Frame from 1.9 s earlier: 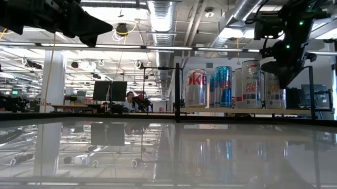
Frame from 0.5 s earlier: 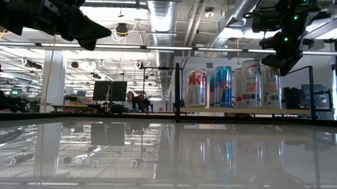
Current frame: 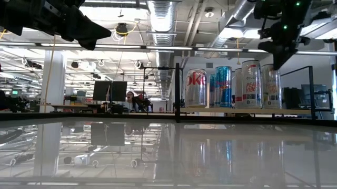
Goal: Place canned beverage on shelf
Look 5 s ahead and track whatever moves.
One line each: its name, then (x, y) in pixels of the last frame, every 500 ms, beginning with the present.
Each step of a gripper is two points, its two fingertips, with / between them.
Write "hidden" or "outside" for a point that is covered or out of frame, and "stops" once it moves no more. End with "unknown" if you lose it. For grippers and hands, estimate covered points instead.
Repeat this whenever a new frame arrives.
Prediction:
silver Celsius Tropical Vibe can: (272, 87) (270, 87) (268, 87) (267, 88) stops
robot's right gripper: (276, 71)/(276, 71) (275, 75)/(275, 75) (273, 74)/(273, 74) (270, 75)/(270, 75) (268, 74)/(268, 74) (267, 75)/(267, 75) (269, 76)/(269, 76) (257, 56)/(257, 56) (247, 45)/(248, 45) (238, 52)/(249, 54) (236, 64)/(250, 64)

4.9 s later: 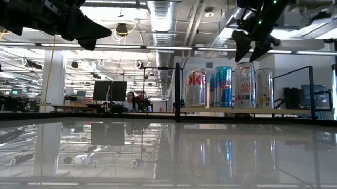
robot's left gripper: (110, 32)/(110, 32) (110, 33)/(110, 33) (110, 33)/(110, 33) (110, 33)/(110, 33) (110, 33)/(110, 33) (111, 30)/(111, 30) outside outside outside outside outside
robot's right gripper: (235, 62)/(249, 62) (239, 70)/(253, 69) (243, 71)/(254, 70) (246, 72)/(256, 71) (247, 74)/(259, 73) (255, 75)/(264, 79) (269, 66)/(275, 72) (262, 58)/(271, 66) (252, 55)/(264, 61) (246, 52)/(259, 58) (247, 52)/(259, 58)

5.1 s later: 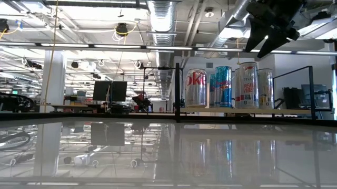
silver Celsius Tropical Vibe can: hidden hidden hidden hidden (126, 65) (130, 80) (132, 87) (134, 88) (135, 88) (135, 88) (138, 84)
robot's left gripper: outside outside outside (70, 19)/outside (125, 54)/(136, 43) (121, 66)/(134, 58) (122, 72)/(142, 60) (128, 42)/(140, 26) (101, 18)/(103, 0) (94, 28)/(87, 5) (92, 28)/(84, 7)
robot's right gripper: (247, 52)/(259, 58) (247, 52)/(259, 58) (247, 50)/(259, 57) (262, 42)/(266, 50) (226, 12)/(223, 30) (154, 53)/(165, 59) (152, 61)/(162, 65) (166, 32)/(172, 45) (141, 29)/(149, 41) (130, 30)/(140, 43) (129, 44)/(138, 57)

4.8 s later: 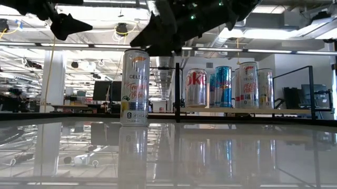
silver Celsius Tropical Vibe can: (135, 88) (143, 79) (151, 70) (158, 61) (251, 42) (283, 55) (286, 56) (286, 58) (286, 60) (286, 70) (288, 77)
robot's left gripper: (93, 26)/(84, 4) (92, 29)/(83, 8) (92, 29)/(83, 9) (91, 31)/(82, 12) (92, 28)/(83, 9) (92, 31)/(87, 10) (94, 27)/(89, 7) stops
robot's right gripper: (131, 42)/(142, 53) (128, 54)/(138, 65) (128, 55)/(138, 66) (151, 29)/(155, 42) (255, 9)/(256, 20) (278, 35)/(281, 40) (280, 35)/(284, 40) (280, 35)/(284, 40) (279, 37)/(285, 43) (277, 54)/(286, 59) (278, 54)/(288, 58)

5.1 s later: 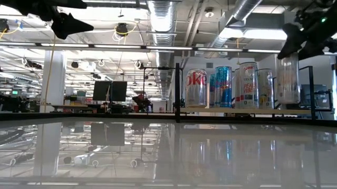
silver Celsius Tropical Vibe can: (288, 78) (284, 79) (284, 84) (283, 84) (283, 85) (283, 85) (283, 85) (282, 84) (277, 84) stops
robot's right gripper: (278, 57)/(290, 60) (273, 61)/(286, 62) (272, 67)/(285, 68) (270, 65)/(286, 67) (267, 52)/(284, 57) (266, 66)/(286, 68) (268, 68)/(287, 70) (267, 68)/(281, 68) (262, 68)/(273, 69) stops

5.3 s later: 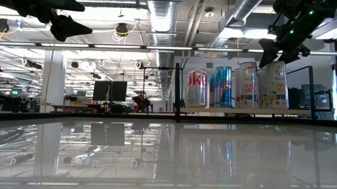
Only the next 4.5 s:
robot's left gripper: (93, 29)/(85, 10) (93, 30)/(85, 10) (94, 23)/(87, 1) (95, 11)/outside (93, 13)/outside (84, 32)/(81, 27) (85, 43)/(85, 43) (81, 49)/(81, 49) stops
robot's right gripper: (259, 68)/(273, 69) (261, 53)/(275, 56) outside/(249, 18) outside/(248, 2) (247, 17)/(244, 32) (240, 46)/(239, 47) (253, 67)/(252, 68) (252, 72)/(251, 73) stops

